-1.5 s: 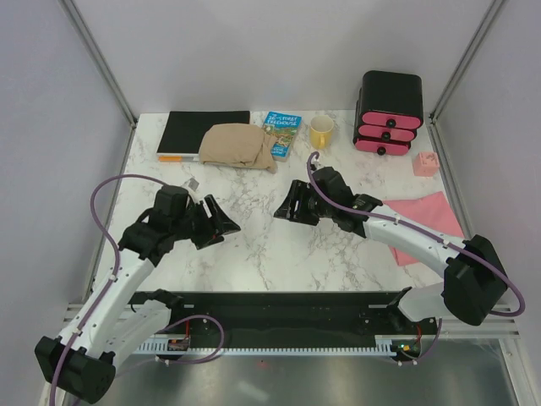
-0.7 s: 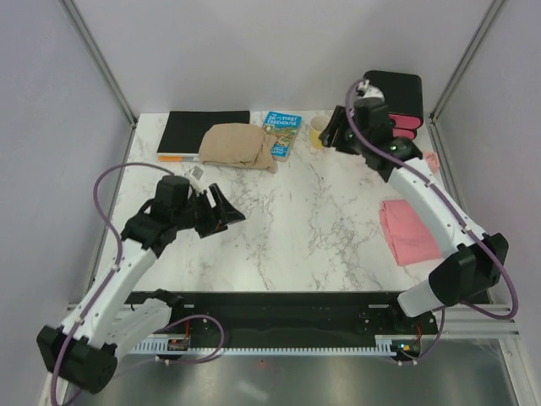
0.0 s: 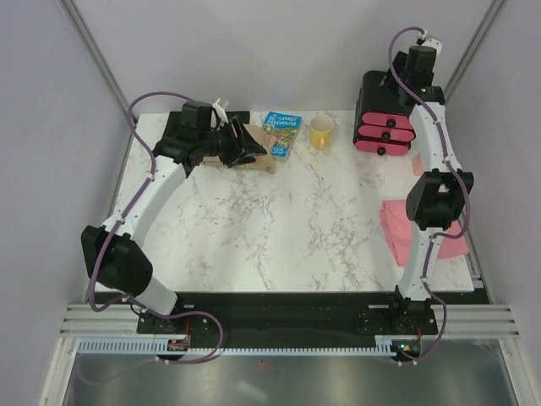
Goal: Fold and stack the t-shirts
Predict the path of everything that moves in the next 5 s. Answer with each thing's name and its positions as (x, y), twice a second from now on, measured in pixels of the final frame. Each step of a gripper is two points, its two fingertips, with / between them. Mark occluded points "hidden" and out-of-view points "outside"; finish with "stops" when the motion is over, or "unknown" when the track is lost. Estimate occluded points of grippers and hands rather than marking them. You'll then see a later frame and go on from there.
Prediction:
black and pink drawer box: (389, 113) (389, 113) (389, 113) (383, 113) (369, 115) (363, 116) stops
robot's left gripper: (256, 158)/(266, 152) (251, 178)/(261, 172) (263, 155)/(274, 147) (314, 122)/(321, 115) (324, 133)/(329, 125) (325, 132)/(329, 123) (314, 123)/(318, 114) (315, 122)/(319, 113) (315, 115)/(319, 106) (323, 121)/(328, 112) (322, 117)/(327, 107)
robot's right gripper: (386, 79)/(401, 85) (399, 84)/(411, 92) (422, 90)/(432, 99) (424, 99)/(433, 107) (404, 118)/(411, 124) (393, 118)/(400, 124) (395, 114)/(402, 120) (381, 139)/(388, 144) (367, 150)/(374, 156) (359, 163)/(367, 168) (358, 161)/(366, 165)

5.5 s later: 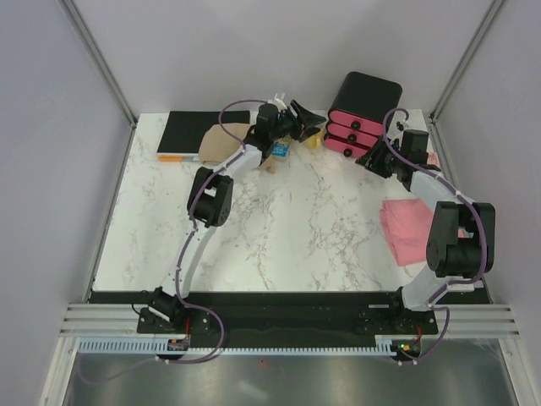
robot's left gripper: (320, 129)/(325, 120) (315, 126)/(321, 116) (312, 121)/(318, 112) (296, 162)/(304, 154) (290, 170)/(298, 164) (283, 185)/(292, 179) (278, 192)/(287, 187) (278, 197)/(287, 192) (279, 200)/(289, 196) (282, 204)/(291, 199) (288, 203)/(298, 199)
robot's right gripper: (357, 162)/(365, 166) (362, 160)/(370, 165) (382, 118)/(382, 118) (376, 87)/(376, 87) (374, 92)/(374, 92) (380, 80)/(380, 80) (402, 82)/(402, 82) (396, 114)/(396, 114) (392, 116)/(392, 116) (386, 119)/(386, 119) (378, 130)/(378, 130)

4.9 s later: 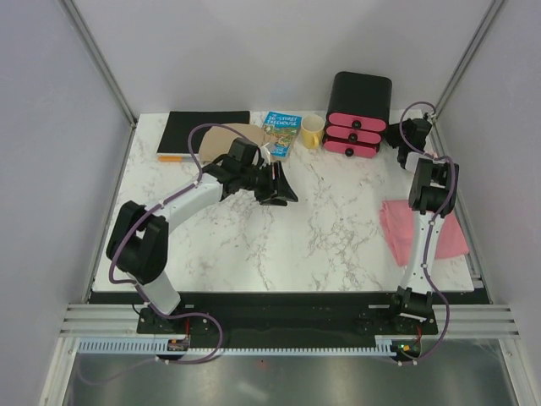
black and pink drawer box: (358, 114) (350, 115) (344, 117) stops
yellow mug: (312, 131) (304, 129) (296, 127) stops
robot's left gripper: (287, 203)/(297, 199) (291, 199)/(301, 196) (292, 196)/(302, 193) (287, 193)/(297, 190) (281, 191)/(290, 188) (277, 200)/(287, 197) (277, 206)/(287, 203) (276, 214)/(285, 211) stops
robot's right gripper: (379, 128)/(379, 128) (368, 147)/(368, 147) (364, 144)/(364, 145) (354, 159)/(358, 162) (340, 160)/(349, 161) (343, 167)/(353, 165) (340, 178)/(349, 174) (340, 168)/(349, 162) (338, 155)/(346, 149) (339, 154)/(347, 149) (343, 149)/(345, 147)

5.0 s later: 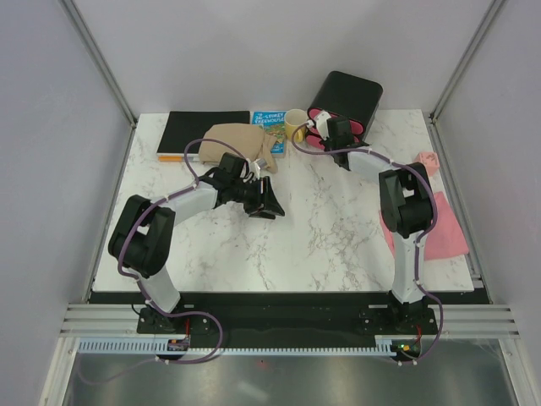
black and pink drawer box: (343, 115) (342, 117) (345, 125) (347, 133) (346, 137) (333, 156) (320, 177) (317, 180) (319, 176) stops
robot's left gripper: (276, 216)/(284, 213) (275, 216)/(283, 213) (274, 211)/(283, 208) (271, 204)/(279, 201) (268, 203)/(276, 200) (257, 194)/(265, 191) (247, 193)/(256, 190) (244, 195)/(254, 192) (244, 195)/(253, 192) (244, 193)/(253, 190) (248, 194)/(257, 189)
robot's right gripper: (343, 148)/(344, 148) (343, 149)/(343, 149) (338, 168)/(338, 168) (328, 185)/(328, 185) (325, 190)/(325, 190) (302, 210)/(302, 210) (287, 240)/(287, 240) (288, 240)/(288, 240) (304, 224)/(305, 223) (307, 216)/(313, 212) (315, 190)/(322, 187)

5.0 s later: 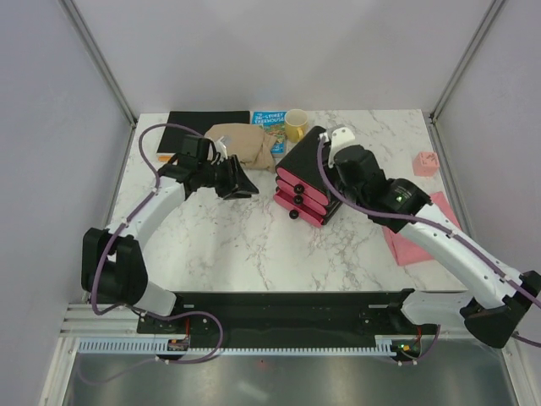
black and pink drawer box: (320, 175) (320, 175) (320, 175) (320, 175) (320, 176) (319, 182) (309, 199) (310, 221) (310, 221) (310, 221) (303, 221)
robot's left gripper: (252, 194)/(257, 191) (262, 202)/(262, 202) (274, 200)/(274, 200) (280, 201)/(280, 201) (283, 203)/(283, 203) (285, 203)/(285, 203) (270, 225)/(270, 225) (268, 217)/(268, 217) (263, 213)/(268, 211) (267, 215)/(270, 214) (268, 216)/(268, 216)
robot's right gripper: (324, 181)/(329, 180) (361, 133)/(361, 133) (361, 117)/(361, 117) (350, 139)/(350, 139) (344, 138)/(344, 138) (336, 139)/(336, 139) (303, 150)/(303, 150) (263, 180)/(263, 180) (323, 151)/(330, 151) (348, 196)/(353, 195) (335, 208)/(335, 208)

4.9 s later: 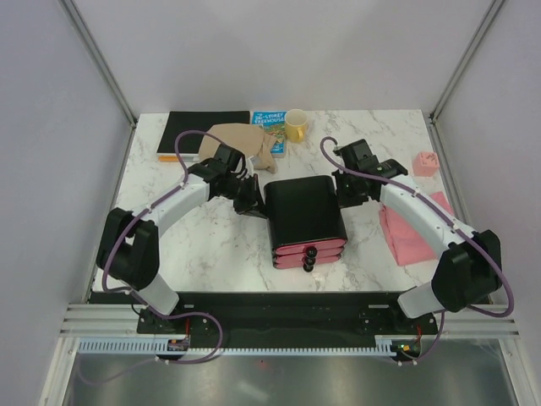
black and pink drawer box: (305, 222) (285, 217) (262, 210) (249, 208) (247, 208) (247, 208) (233, 202) (214, 195) (195, 192) (188, 191) (186, 191)
robot's left gripper: (270, 216)/(270, 216) (251, 214)/(251, 214) (225, 220)/(225, 220) (206, 214)/(207, 214) (207, 176)/(212, 172) (239, 183)/(239, 183) (244, 183)/(244, 183) (233, 185)/(233, 185) (209, 183)/(209, 183) (206, 191)/(206, 191) (201, 186)/(203, 185)
robot's right gripper: (338, 206)/(338, 206) (315, 194)/(315, 194) (272, 169)/(272, 169) (257, 164)/(264, 163) (297, 175)/(306, 175) (303, 222)/(305, 222) (281, 228)/(281, 228) (249, 201)/(249, 201) (221, 200)/(221, 200) (214, 198)/(214, 198) (247, 181)/(248, 181)

